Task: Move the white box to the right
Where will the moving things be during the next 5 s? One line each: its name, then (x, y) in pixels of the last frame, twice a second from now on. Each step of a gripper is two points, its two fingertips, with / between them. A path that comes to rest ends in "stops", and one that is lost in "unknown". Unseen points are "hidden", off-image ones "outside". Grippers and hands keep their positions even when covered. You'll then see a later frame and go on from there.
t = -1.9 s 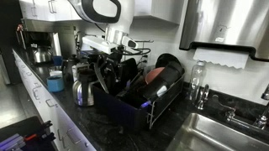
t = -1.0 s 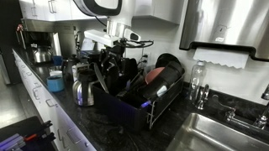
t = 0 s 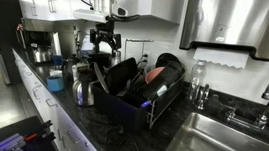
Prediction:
white couscous box: (82, 76) (82, 76) (82, 76) (82, 76) (82, 76) (82, 76) (82, 76) (82, 76) (84, 76) (85, 70) (86, 63)
black robot gripper: (96, 51)/(114, 52) (88, 49)/(107, 51) (80, 47)/(98, 50) (71, 44)/(88, 48) (70, 53)/(87, 57) (68, 62)/(86, 66) (68, 71)/(85, 75) (73, 72)/(86, 75) (82, 70)/(86, 72) (84, 62)/(87, 64) (85, 54)/(88, 56)

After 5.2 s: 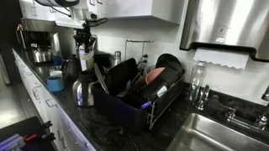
white couscous box: (87, 61) (100, 48) (114, 28) (128, 20) (142, 25) (148, 43) (138, 76) (128, 108) (127, 109) (130, 116) (130, 130)
black robot gripper: (85, 51)/(88, 53) (96, 36)/(98, 38) (108, 17)/(111, 18) (121, 6)/(124, 6) (136, 7)/(139, 8) (144, 23)/(147, 24) (136, 56)/(139, 58) (129, 88)/(131, 91) (127, 90)/(129, 93) (129, 98)/(131, 101) (128, 112)/(130, 116)

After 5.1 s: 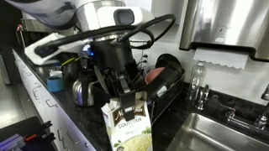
white couscous box: (129, 133) (128, 134) (126, 135) (125, 135) (124, 136) (124, 136) (123, 137) (126, 136) (133, 137) (137, 138) (138, 139)
black robot gripper: (128, 114)/(130, 118) (126, 115)/(128, 119) (125, 116)/(127, 120) (124, 118)/(125, 122) (123, 119)/(124, 123) (123, 120)/(124, 123) (122, 120)/(124, 124) (126, 120)/(128, 124) (132, 122)/(134, 125) (133, 119)/(138, 131) (131, 115)/(139, 136)

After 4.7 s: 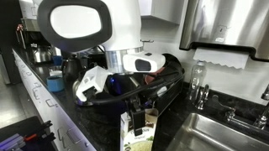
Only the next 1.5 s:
black robot gripper: (132, 118)/(139, 133) (130, 114)/(140, 138) (129, 109)/(139, 131) (128, 106)/(139, 126)

